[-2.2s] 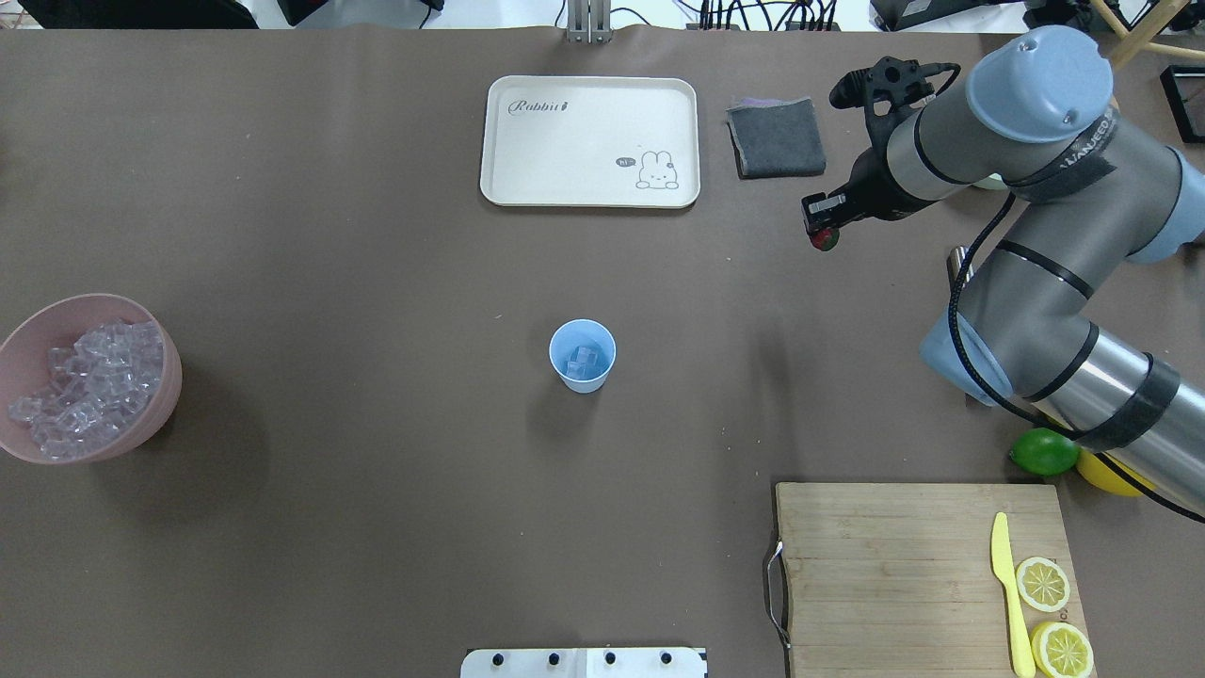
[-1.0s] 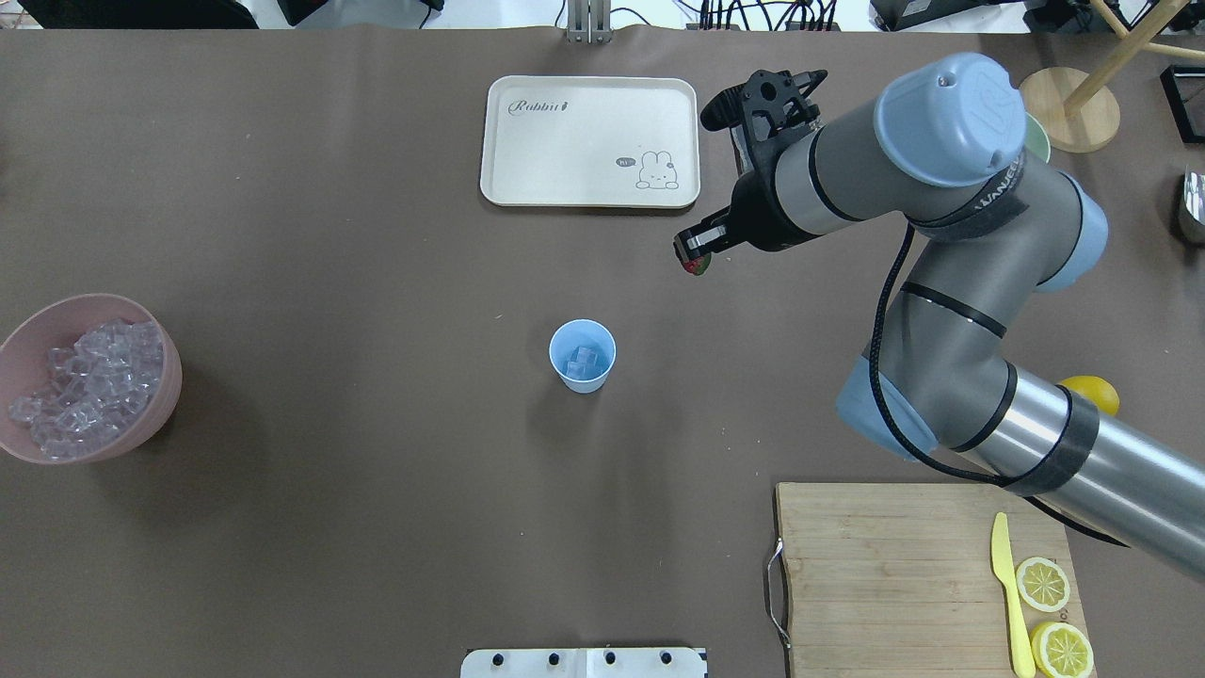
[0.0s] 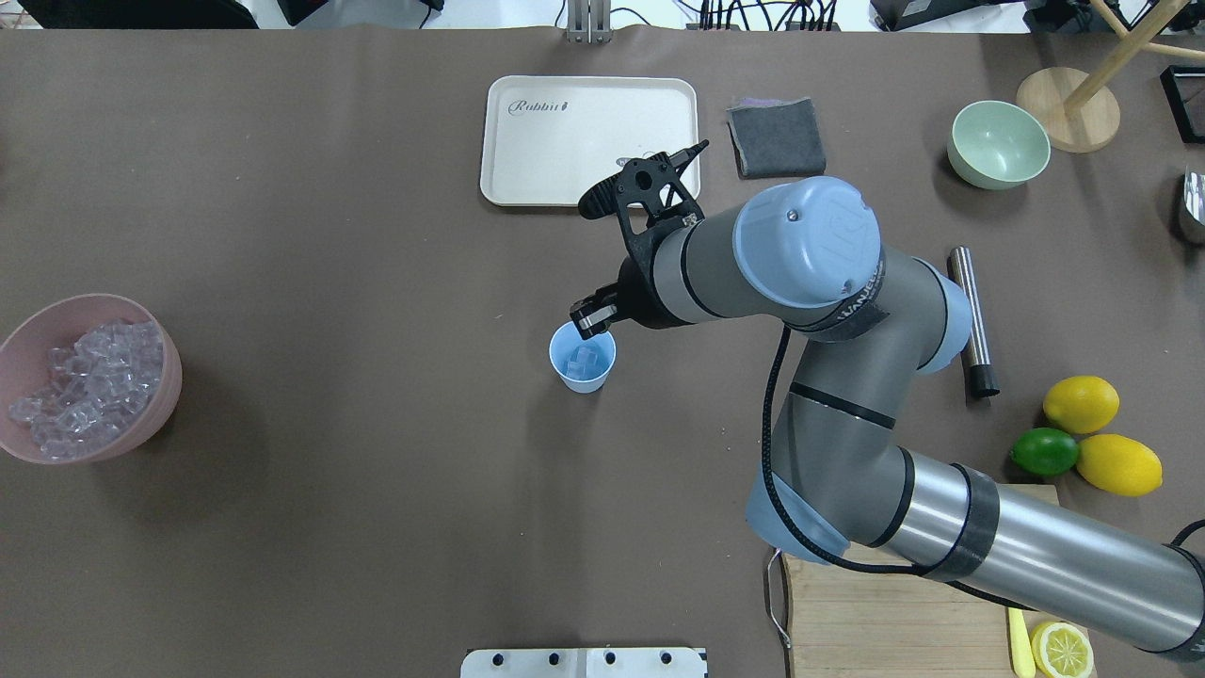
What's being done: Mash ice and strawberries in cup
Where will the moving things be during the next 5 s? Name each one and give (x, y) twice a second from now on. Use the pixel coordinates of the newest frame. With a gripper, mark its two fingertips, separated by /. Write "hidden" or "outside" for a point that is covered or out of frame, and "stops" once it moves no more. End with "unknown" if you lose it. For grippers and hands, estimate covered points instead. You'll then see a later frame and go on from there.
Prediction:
red strawberry: (589, 326) (570, 344) (565, 355) (569, 360) stops
robot's right gripper: (579, 310)/(599, 298) (561, 328)/(580, 316) (559, 335)/(577, 323) (540, 348)/(589, 315) (581, 309)/(641, 273) (725, 206)/(785, 186) (897, 179)/(960, 175) (955, 208)/(1025, 209) (943, 251)/(1013, 248) (948, 270)/(1018, 268) (952, 281)/(1021, 280)

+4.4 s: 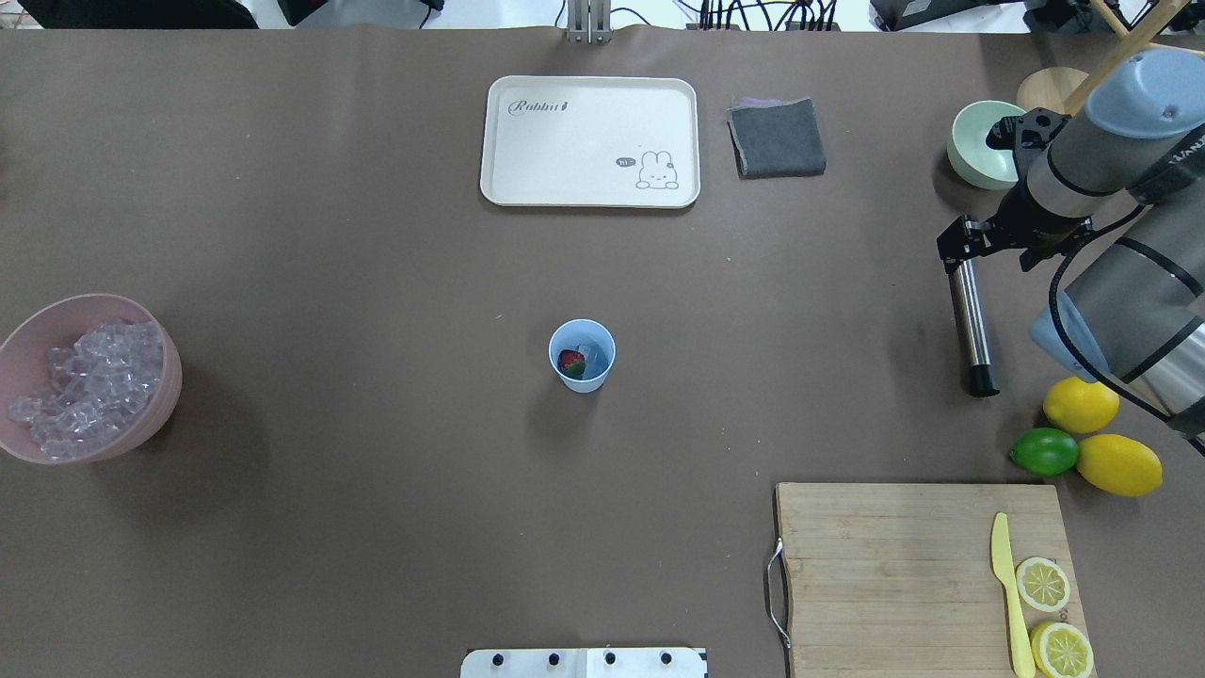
steel muddler with black tip: (972, 322) (972, 322) (972, 322) (972, 322) (972, 322) (972, 320) (973, 296) (945, 256) (873, 219) (798, 190) (717, 201)
robot's right gripper: (947, 268)/(1016, 265) (952, 279)/(1022, 278) (948, 293)/(1014, 291) (941, 300)/(995, 298) (939, 304)/(985, 302) (951, 304)/(973, 303) (957, 280)/(978, 280) (936, 230)/(957, 229) (880, 185)/(902, 182) (774, 172)/(795, 166) (695, 182)/(715, 174)

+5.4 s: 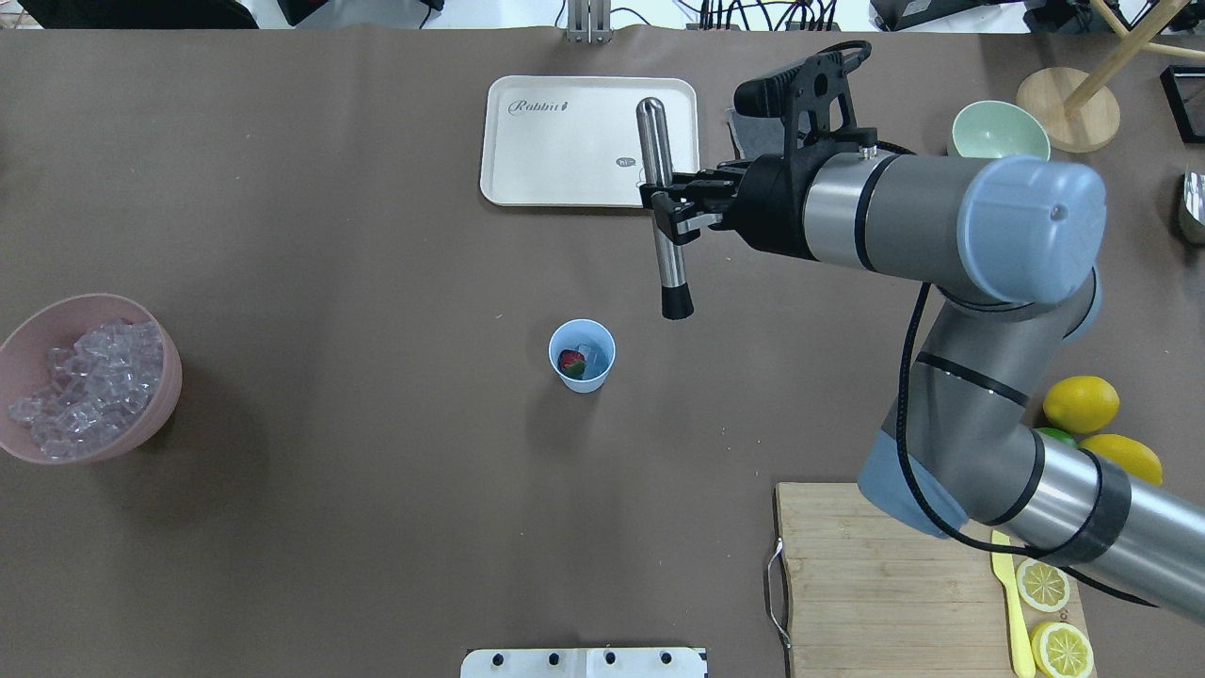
steel muddler with black tip: (665, 209) (618, 263) (575, 311) (582, 292) (588, 273) (595, 255) (584, 273) (579, 295) (577, 310) stops
robot's right gripper: (638, 197)/(658, 187) (563, 261)/(584, 249) (558, 298)/(577, 286) (581, 266)/(601, 256) (593, 242)/(615, 231) (574, 236)/(597, 226) (567, 253)/(590, 242) (564, 275)/(586, 264) (560, 298)/(582, 288) (564, 304)/(586, 294) (562, 311)/(584, 301)

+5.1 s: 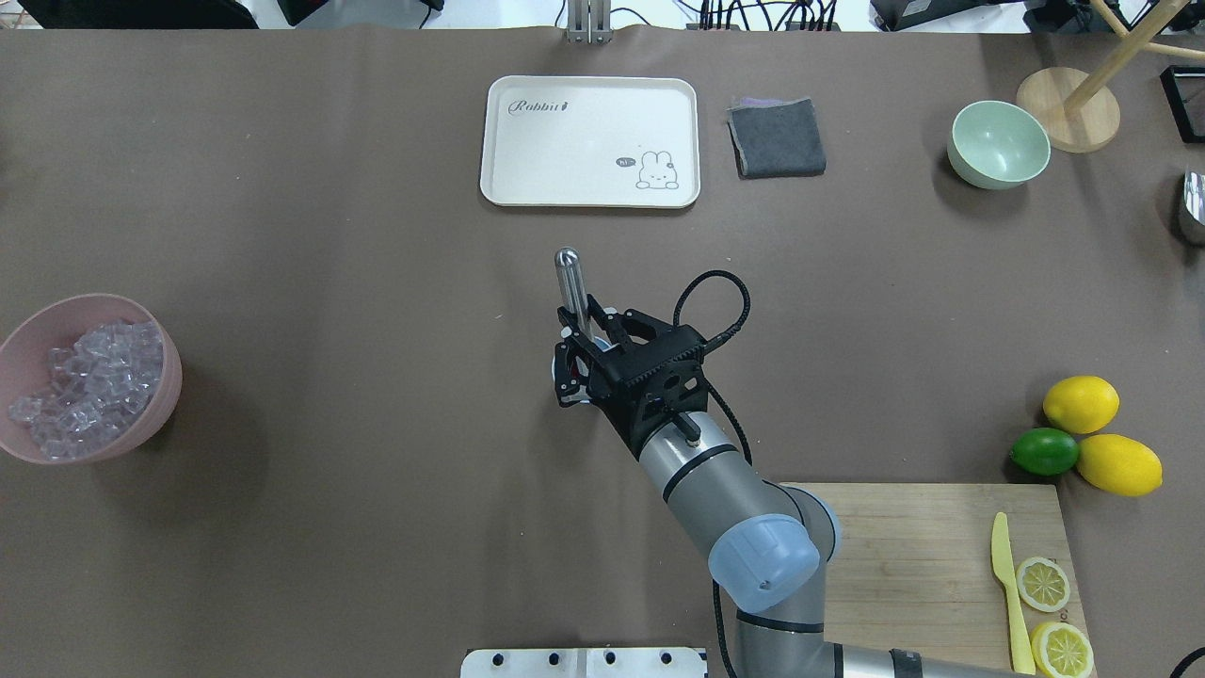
steel muddler with black tip: (578, 316) (573, 284) (573, 286) (574, 292) (575, 298) (576, 299) (574, 292) (574, 257) (598, 222) (684, 185) (772, 149)
robot's right gripper: (560, 309)/(582, 298) (554, 270)/(577, 260) (553, 247)/(576, 237) (551, 271)/(574, 261) (556, 281)/(578, 271) (560, 284)/(581, 274) (559, 286)/(580, 276) (561, 248)/(583, 239) (559, 201)/(583, 192) (649, 163)/(670, 155) (756, 131)/(775, 125)

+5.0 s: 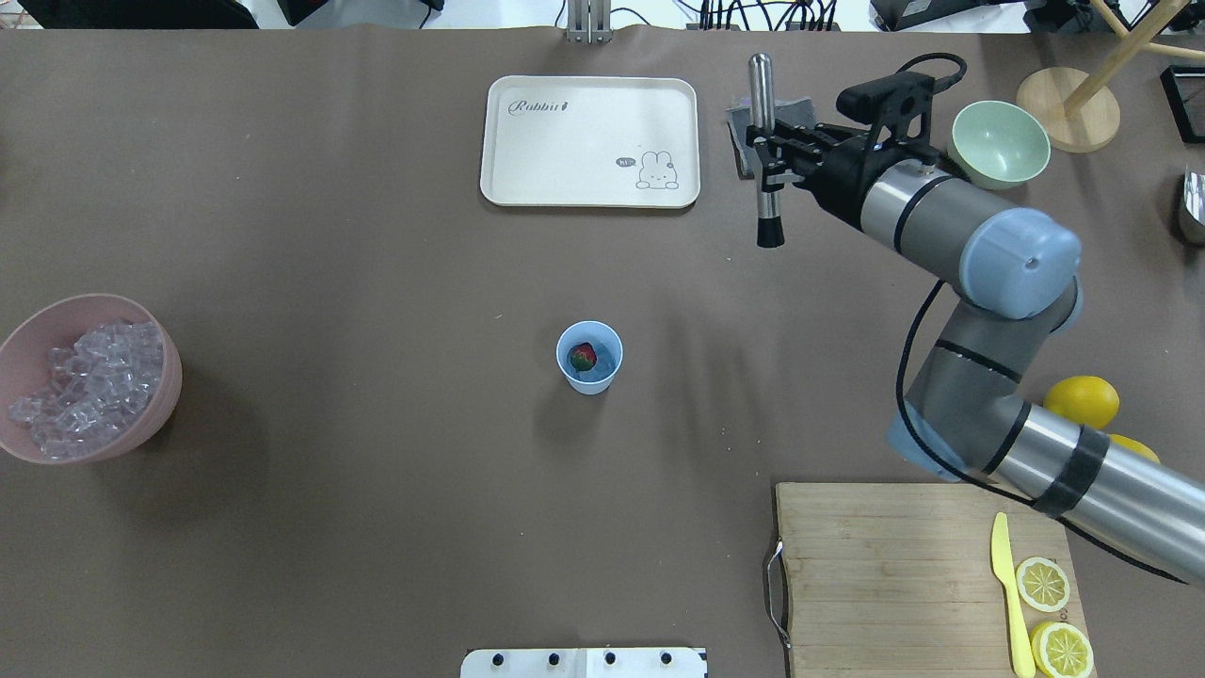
steel muddler with black tip: (764, 151) (881, 143) (953, 199) (981, 267) (983, 304) (973, 326) stops
robot's right gripper: (749, 134)/(768, 128) (870, 115)/(888, 113) (936, 181)/(954, 182) (965, 253)/(982, 254) (965, 289)/(982, 289) (951, 306)/(968, 306) (942, 306)/(984, 307) (1000, 264)/(1051, 268) (1085, 175)/(1144, 181) (1171, 108)/outside outside

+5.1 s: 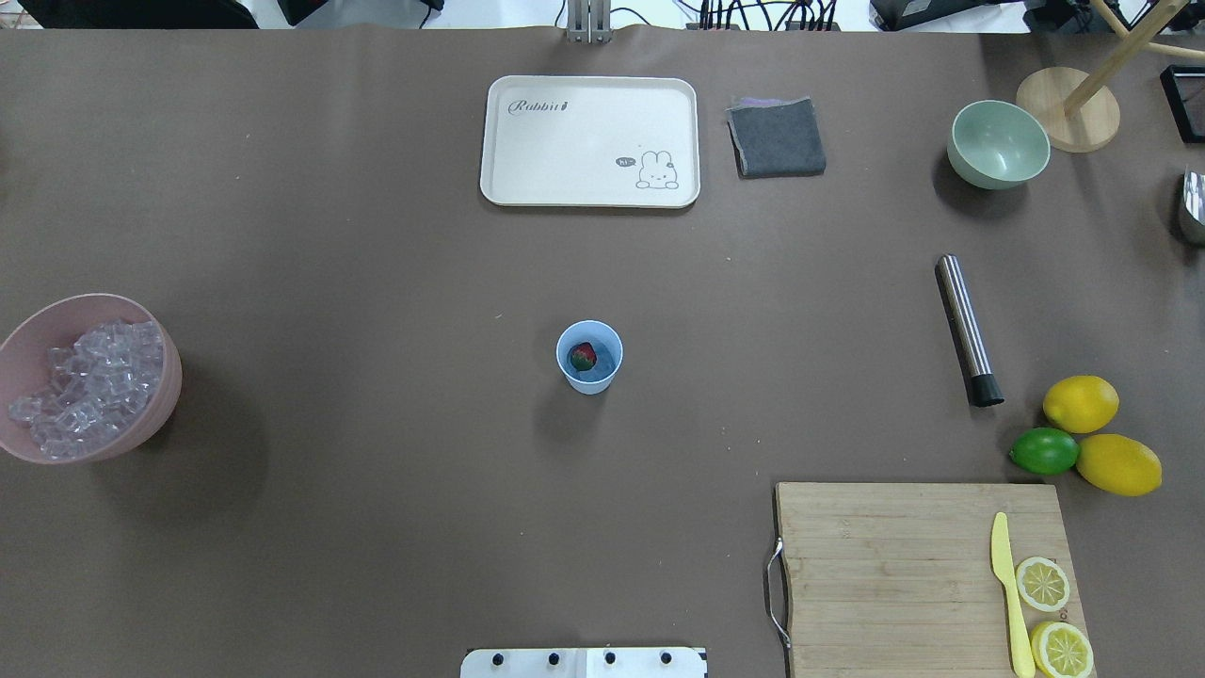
robot's right gripper: outside outside (1186, 169)/outside (1188, 172)/outside (1192, 173)/outside (1194, 174)/outside (1194, 165)/outside (1198, 162)/outside outside outside outside

